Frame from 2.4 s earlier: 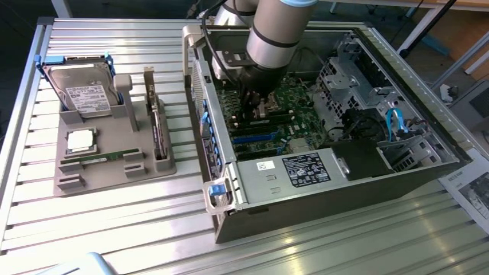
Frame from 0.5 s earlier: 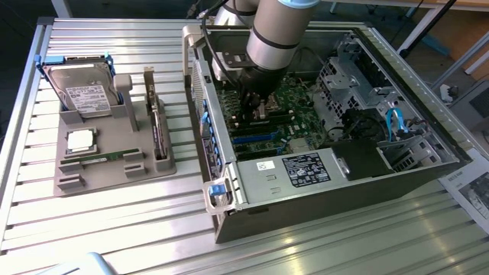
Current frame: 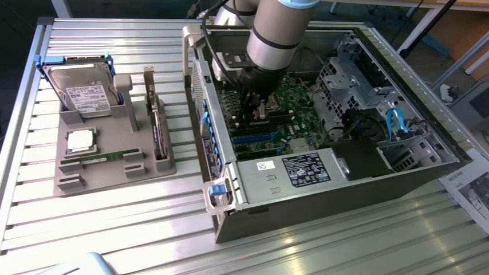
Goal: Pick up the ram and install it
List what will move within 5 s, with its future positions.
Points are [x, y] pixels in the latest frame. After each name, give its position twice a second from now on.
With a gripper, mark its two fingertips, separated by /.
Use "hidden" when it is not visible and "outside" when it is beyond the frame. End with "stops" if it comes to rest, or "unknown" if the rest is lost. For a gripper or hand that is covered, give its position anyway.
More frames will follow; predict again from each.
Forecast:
gripper: [233, 154]/[233, 154] [233, 154]/[233, 154] [233, 154]/[233, 155] [233, 151]/[233, 151] [233, 145]/[233, 146] [234, 137]/[234, 137] [235, 129]/[235, 129] [235, 125]/[235, 125] [242, 125]/[242, 125] [255, 127]/[255, 127] [266, 128]/[266, 128]

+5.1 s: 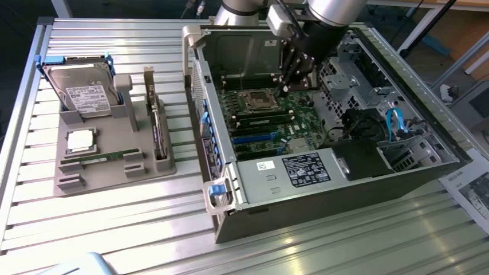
gripper: [269, 128]/[269, 128] [273, 128]/[273, 128] [273, 126]/[273, 126] [275, 118]/[275, 118] [277, 111]/[277, 111] [278, 107]/[278, 107] [279, 103]/[279, 103] stops

